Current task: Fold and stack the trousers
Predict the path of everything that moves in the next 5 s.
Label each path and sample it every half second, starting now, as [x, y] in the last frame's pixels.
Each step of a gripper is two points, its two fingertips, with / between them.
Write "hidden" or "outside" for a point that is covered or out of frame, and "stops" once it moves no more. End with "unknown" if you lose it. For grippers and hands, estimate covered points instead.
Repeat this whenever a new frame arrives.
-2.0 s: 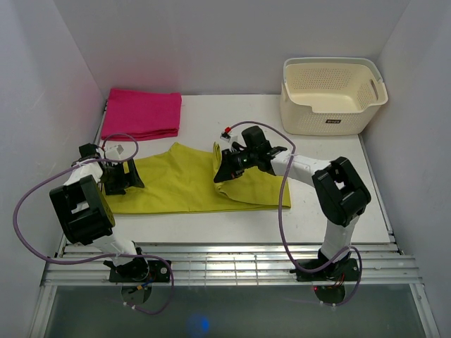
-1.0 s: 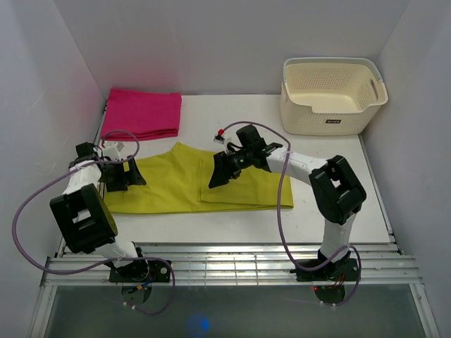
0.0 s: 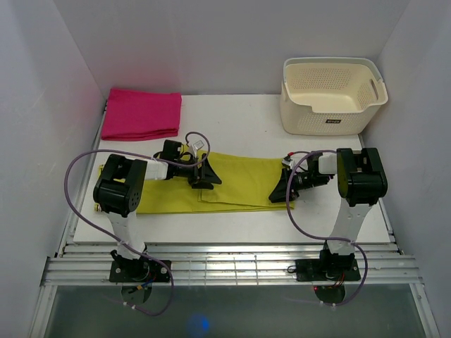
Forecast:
yellow trousers: [189, 183] [190, 183] [190, 183] [192, 183] [192, 183] [190, 183] [226, 182] [231, 181] [220, 181] [219, 181] [217, 183]
robot's left gripper: [213, 187]/[221, 182] [215, 181]/[224, 180] [210, 165]/[221, 170] [156, 138]/[172, 138] [142, 156]/[155, 151] [132, 164]/[144, 157] [120, 173]/[134, 165] [128, 193]/[139, 187] [146, 199]/[147, 198] [158, 194]/[158, 194] [150, 190]/[155, 185]
robot's right gripper: [268, 199]/[271, 201] [276, 170]/[279, 171] [274, 170]/[276, 172] [288, 165]/[297, 165] [288, 191]/[295, 192] [288, 190]/[288, 190] [326, 177]/[326, 177] [305, 160]/[305, 160] [255, 161]/[255, 161] [218, 173]/[218, 173] [211, 176]/[211, 176]

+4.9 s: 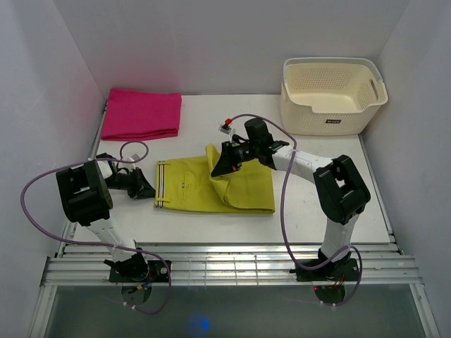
yellow trousers: [217, 183] [217, 183] [215, 183] [213, 183] [211, 183] [210, 182] [209, 182] [208, 182] stops
robot's left gripper: [157, 194]/[158, 194] [155, 188]/[159, 183] [164, 192]/[164, 192] [165, 192]/[165, 192] [166, 192]/[166, 192] [167, 192]/[167, 192] [168, 192]/[168, 192] [168, 192]/[168, 192] [165, 193]/[167, 190] [126, 182]/[134, 177] [152, 168]/[160, 167]
robot's right gripper: [211, 174]/[211, 174] [210, 175]/[210, 175] [202, 174]/[202, 174] [191, 178]/[191, 178] [182, 183]/[182, 183] [176, 184]/[176, 184] [168, 186]/[168, 186] [163, 185]/[163, 185] [161, 188]/[163, 188] [161, 172]/[167, 171] [238, 156]/[247, 156]

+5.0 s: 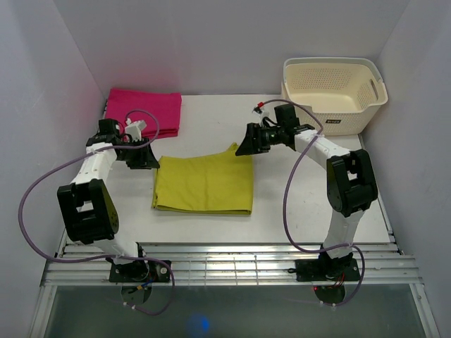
yellow trousers: [205, 182] [205, 182] [205, 182] [200, 182] [206, 182] [220, 183] [227, 184] stops
robot's left gripper: [151, 167]/[159, 166] [154, 174]/[162, 173] [163, 173]/[163, 173] [154, 179]/[154, 179] [159, 178]/[159, 178] [177, 181]/[179, 179] [166, 190]/[169, 186] [175, 195]/[179, 190] [177, 195]/[180, 191] stops
robot's right gripper: [235, 154]/[243, 154] [253, 174]/[263, 175] [257, 174]/[267, 175] [258, 174]/[267, 175] [238, 180]/[242, 179] [228, 156]/[234, 152] [189, 186]/[197, 181] [175, 197]/[186, 189] [182, 197]/[182, 197] [182, 194]/[182, 194] [179, 191]/[179, 191]

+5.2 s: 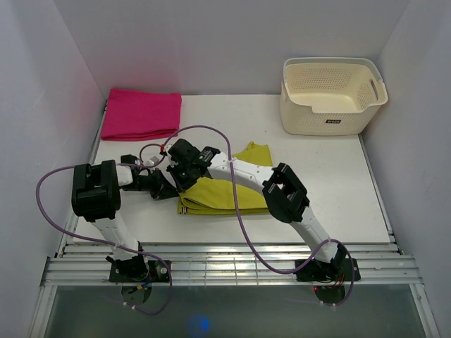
robot's left gripper: [181, 194]/[181, 194] [181, 194]/[181, 194] [177, 195]/[179, 192] [153, 164]/[160, 163] [190, 200]/[193, 199] [182, 199]/[185, 196] [177, 159]/[181, 158] [189, 166]/[191, 162] [161, 142]/[172, 137] [123, 148]/[139, 141] [140, 180]/[151, 167]
robot's right gripper: [179, 191]/[179, 191] [177, 191]/[177, 191] [173, 194]/[178, 191] [205, 148]/[217, 135] [252, 185]/[260, 185] [251, 194]/[257, 198] [247, 158]/[253, 155] [249, 162]/[256, 163] [230, 152]/[239, 142] [199, 216]/[202, 196] [197, 216]/[198, 203]

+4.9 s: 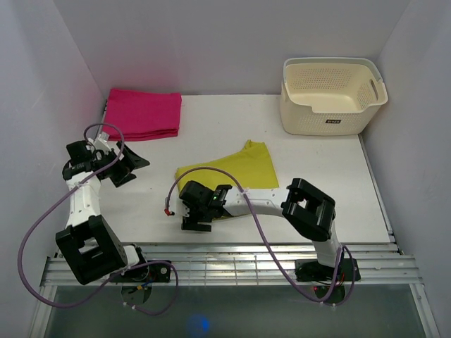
yellow trousers: [229, 184] [231, 178] [232, 175] [231, 175] [230, 175] [229, 175] [229, 175] [226, 176] [213, 156] [173, 109] [151, 105]
robot's left gripper: [136, 175]/[148, 163] [148, 189]/[157, 175] [158, 184]/[166, 170] [174, 185]/[185, 171] [184, 187]/[191, 176] [188, 185]/[189, 182] [185, 185]/[186, 183] [181, 184]/[183, 182] [168, 154]/[171, 153] [125, 109]/[129, 108] [107, 118]/[110, 117]
robot's right gripper: [201, 225]/[201, 205] [194, 202]/[194, 201] [193, 191]/[194, 189] [191, 190]/[192, 188] [188, 185]/[189, 184] [196, 183]/[203, 173] [273, 184]/[289, 185] [262, 191]/[266, 193] [241, 158]/[241, 158] [205, 106]/[205, 106] [182, 117]/[182, 117]

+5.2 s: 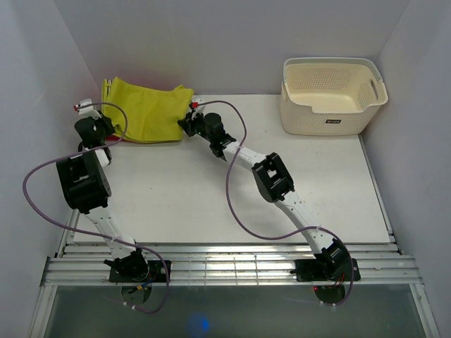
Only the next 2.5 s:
yellow trousers: [147, 113] [145, 100] [140, 105] [134, 111] [131, 113] [130, 112]
folded pink trousers: [142, 115] [142, 115] [138, 116] [134, 116] [131, 117] [127, 117]
robot's left gripper: [104, 119]/[108, 118] [101, 107]/[104, 106] [94, 122]/[97, 121] [82, 129]/[101, 122] [89, 145]/[111, 140] [143, 170]/[162, 173]
robot's right gripper: [180, 120]/[180, 120] [179, 112]/[179, 112] [180, 117]/[195, 108] [208, 89]/[225, 81] [253, 115]/[269, 106] [288, 173]/[304, 168]

